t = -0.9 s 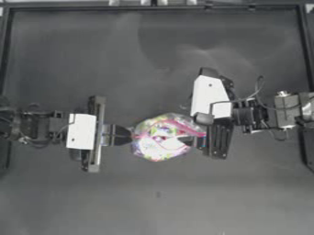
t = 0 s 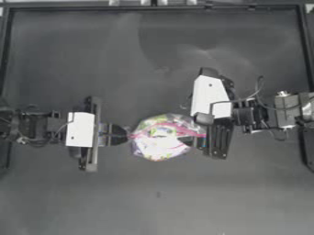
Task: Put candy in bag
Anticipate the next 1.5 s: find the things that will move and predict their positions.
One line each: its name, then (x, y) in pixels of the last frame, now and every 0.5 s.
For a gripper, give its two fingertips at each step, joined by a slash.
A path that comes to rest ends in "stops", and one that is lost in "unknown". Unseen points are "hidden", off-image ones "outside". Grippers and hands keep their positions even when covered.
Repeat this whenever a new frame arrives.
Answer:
left gripper: (139, 135)/(139, 137) (138, 124)/(138, 144) (130, 113)/(130, 141) (121, 105)/(121, 133)
right gripper: (180, 106)/(170, 137) (181, 106)/(172, 137) (188, 104)/(182, 137) (196, 102)/(194, 136)

